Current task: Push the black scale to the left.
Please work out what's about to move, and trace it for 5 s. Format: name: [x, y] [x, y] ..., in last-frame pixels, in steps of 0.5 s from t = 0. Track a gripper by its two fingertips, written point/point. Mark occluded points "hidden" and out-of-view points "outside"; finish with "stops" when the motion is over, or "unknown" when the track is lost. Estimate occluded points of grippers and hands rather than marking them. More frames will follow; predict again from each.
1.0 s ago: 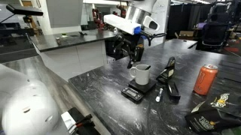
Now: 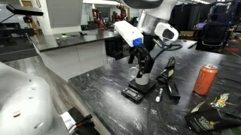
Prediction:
black digital scale: [138, 90] [138, 90] [138, 90] [138, 90] [138, 90] [138, 90] [138, 89] [136, 88] [134, 86] [131, 84] [129, 82]
white mug: [142, 74] [142, 74] [142, 74] [142, 74] [142, 74] [142, 74] [141, 74] [139, 73] [136, 72] [133, 71] [131, 69]
gripper: [139, 77]/[130, 64] [141, 89]/[139, 75] [145, 94]/[150, 83] [150, 92]/[159, 83] [150, 92]/[158, 84] [150, 93]/[158, 85] [149, 96]/[156, 88] [148, 92]/[155, 84] [144, 89]/[150, 81] [143, 88]/[148, 80] [139, 85]/[144, 77]

